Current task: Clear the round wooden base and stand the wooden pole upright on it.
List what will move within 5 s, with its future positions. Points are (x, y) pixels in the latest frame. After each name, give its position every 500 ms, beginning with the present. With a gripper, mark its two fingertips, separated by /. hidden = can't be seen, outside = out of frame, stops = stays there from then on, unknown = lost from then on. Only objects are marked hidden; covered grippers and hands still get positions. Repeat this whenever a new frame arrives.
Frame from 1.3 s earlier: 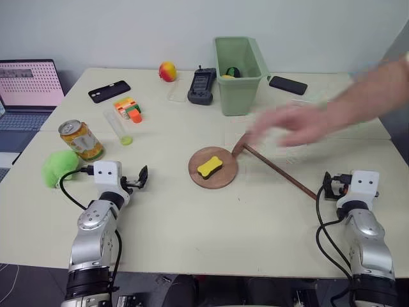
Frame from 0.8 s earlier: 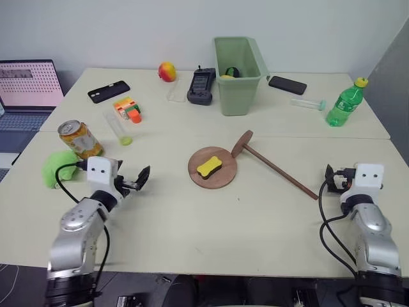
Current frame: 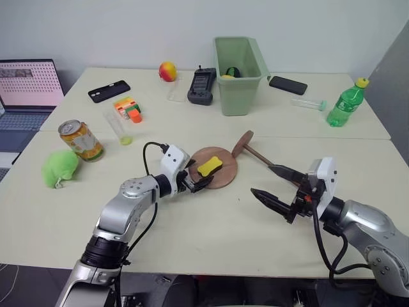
yellow and black sponge: (210, 168) (210, 167) (182, 161) (147, 154) (140, 154) (135, 155) stops
wooden pole with round top: (267, 162) (267, 162) (269, 163) (271, 164) (271, 164) (268, 162) (267, 162) (264, 155) (229, 103) (205, 81) (202, 98)
left gripper: (196, 160)/(214, 177) (202, 163)/(215, 173) (174, 158)/(188, 162) (137, 150)/(155, 149) (127, 150)/(150, 149) (175, 155)/(194, 172) (206, 159)/(220, 186) (200, 160)/(217, 186) (180, 171)/(203, 193) (163, 183)/(191, 201) (157, 185)/(188, 200)
right gripper: (251, 189)/(268, 166) (252, 191)/(269, 169) (245, 189)/(261, 164) (237, 185)/(250, 158) (245, 174)/(260, 147) (258, 163)/(273, 142) (258, 169)/(272, 149) (253, 163)/(261, 152) (221, 116)/(227, 108) (198, 95)/(204, 90) (195, 107)/(202, 103)

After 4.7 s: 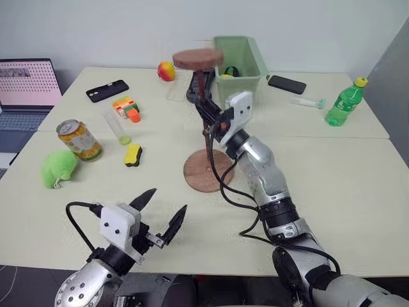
yellow and black sponge: (133, 155) (131, 157) (131, 157) (131, 158) (131, 160) (131, 163) (133, 167) (131, 168) (131, 168) (129, 166) (127, 160)
wooden pole with round top: (202, 91) (202, 102) (198, 106) (198, 116) (197, 123) (195, 121) (197, 129) (195, 130) (195, 130) (197, 129) (201, 123)
left gripper: (157, 188)/(187, 205) (157, 182)/(189, 197) (155, 187)/(186, 201) (154, 186)/(186, 200) (153, 186)/(185, 200) (153, 186)/(185, 199) (150, 188)/(182, 201) (150, 188)/(182, 201) (151, 187)/(183, 200) (151, 184)/(183, 197) (153, 179)/(184, 193)
right gripper: (195, 102)/(201, 97) (194, 111)/(202, 107) (190, 114)/(199, 111) (190, 125)/(198, 121) (190, 132)/(197, 127) (188, 129)/(196, 125) (189, 137)/(197, 133) (188, 138)/(195, 134) (188, 138)/(195, 134) (189, 139)/(195, 134) (197, 177)/(211, 162)

